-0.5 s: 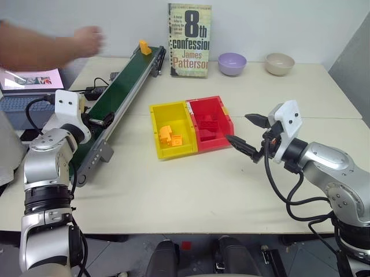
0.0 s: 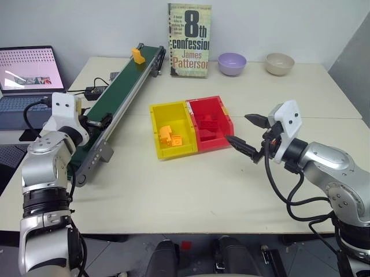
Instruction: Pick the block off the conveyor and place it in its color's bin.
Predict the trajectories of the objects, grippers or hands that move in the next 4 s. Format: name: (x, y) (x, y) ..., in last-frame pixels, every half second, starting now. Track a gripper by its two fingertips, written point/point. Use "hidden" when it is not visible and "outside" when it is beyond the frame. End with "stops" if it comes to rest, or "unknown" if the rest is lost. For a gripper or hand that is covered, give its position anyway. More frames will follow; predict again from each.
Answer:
yellow-orange block: (138, 57) (129, 68) (121, 79) (112, 91) (98, 107) (85, 124) (78, 125) (156, 106) (167, 123)
left gripper: (111, 114)/(86, 110) (108, 111)/(83, 107) (105, 108)/(80, 105) (102, 110)/(79, 103) (100, 115)/(79, 109) (100, 119)/(85, 114) (97, 117)/(88, 113) (178, 107)/(172, 99) (187, 114)/(177, 99)
right gripper: (225, 136)/(244, 116) (213, 133)/(231, 110) (202, 130)/(218, 105) (199, 133)/(213, 107) (199, 137)/(212, 110) (199, 136)/(212, 109) (201, 135)/(214, 107) (219, 150)/(234, 126) (221, 154)/(237, 130)

